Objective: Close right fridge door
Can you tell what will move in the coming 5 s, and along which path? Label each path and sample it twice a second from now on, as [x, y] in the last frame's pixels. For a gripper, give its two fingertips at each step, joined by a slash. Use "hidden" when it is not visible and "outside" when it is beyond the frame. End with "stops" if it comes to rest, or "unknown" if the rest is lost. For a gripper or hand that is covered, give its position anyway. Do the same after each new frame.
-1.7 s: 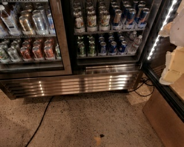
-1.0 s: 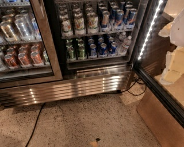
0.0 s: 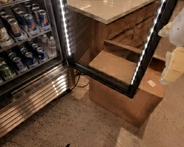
steel-framed glass fridge door: [114, 42] [90, 43] [74, 45] [70, 46] [81, 47] [89, 47] stops
robot gripper: [161, 82]/[159, 34] [161, 82]/[159, 34] [161, 82]/[159, 34] [160, 82]/[158, 35] [157, 82]/[156, 36] [154, 83]/[153, 40] [148, 85]/[147, 48] [146, 86]/[146, 51] [144, 87]/[145, 55] [143, 80]/[142, 68] [142, 75]/[142, 72]

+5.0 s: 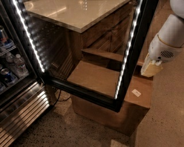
robot gripper: [142, 75]/[142, 72] [139, 70]/[138, 68] [143, 69]/[142, 67] [150, 70]/[149, 68] [155, 71]/[154, 69] [156, 60]/[155, 58] [154, 50]/[152, 48] [152, 48]/[150, 47] [148, 48]/[147, 46] [146, 47]/[145, 44] [144, 46]/[142, 44]

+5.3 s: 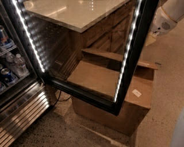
steel-framed glass fridge door: [88, 49] [88, 50] [87, 50] [87, 52] [86, 53] [85, 54] [85, 54] [85, 54] [86, 53] [86, 53] [85, 54]
robot gripper: [142, 46]/[140, 43] [136, 46]/[134, 43] [129, 49]/[127, 46] [122, 52]/[120, 50] [117, 56]/[115, 54] [112, 61]/[110, 59] [108, 63]/[107, 60] [106, 63]/[104, 61] [101, 63]/[99, 61] [101, 64]/[99, 62] [97, 64]/[95, 62]

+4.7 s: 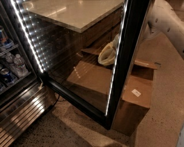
steel-framed glass fridge door: [86, 53] [84, 55] [82, 56] [78, 57] [71, 58] [73, 57] [75, 56] [73, 57] [69, 58] [68, 59] [66, 59]
robot gripper: [101, 64]/[99, 62] [95, 64]/[93, 63] [87, 66]/[85, 64] [79, 68]/[77, 66] [74, 68]/[72, 67] [77, 68]/[75, 67] [80, 68]/[78, 66] [79, 68]/[76, 67] [77, 69]/[74, 67] [71, 72]/[69, 70] [70, 71]/[67, 70]

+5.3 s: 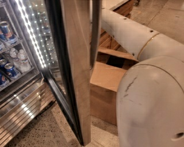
steel-framed glass fridge door: [63, 60] [57, 61] [45, 67] [34, 73] [33, 73] [32, 74] [30, 75] [28, 77] [28, 78] [25, 81] [24, 84]
robot gripper: [68, 71]/[66, 70] [65, 72]/[62, 71] [57, 73]/[54, 72] [52, 74]/[49, 73] [52, 75]/[49, 74] [52, 76]/[49, 75] [51, 80]/[49, 79] [51, 84]/[49, 83] [51, 86]/[48, 84] [48, 85]/[46, 84] [44, 84]/[41, 83]

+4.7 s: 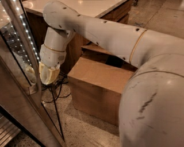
steel-framed glass fridge door: [25, 82] [24, 84] [24, 86] [28, 79] [41, 56] [41, 57] [41, 57] [41, 57] [41, 57] [46, 54] [51, 51]
robot gripper: [47, 84]/[44, 83] [42, 84]/[40, 83] [39, 84]/[36, 83] [37, 83]/[35, 82] [37, 84]/[35, 83] [38, 83]/[36, 82] [38, 83]/[35, 82] [38, 82]/[35, 81] stops

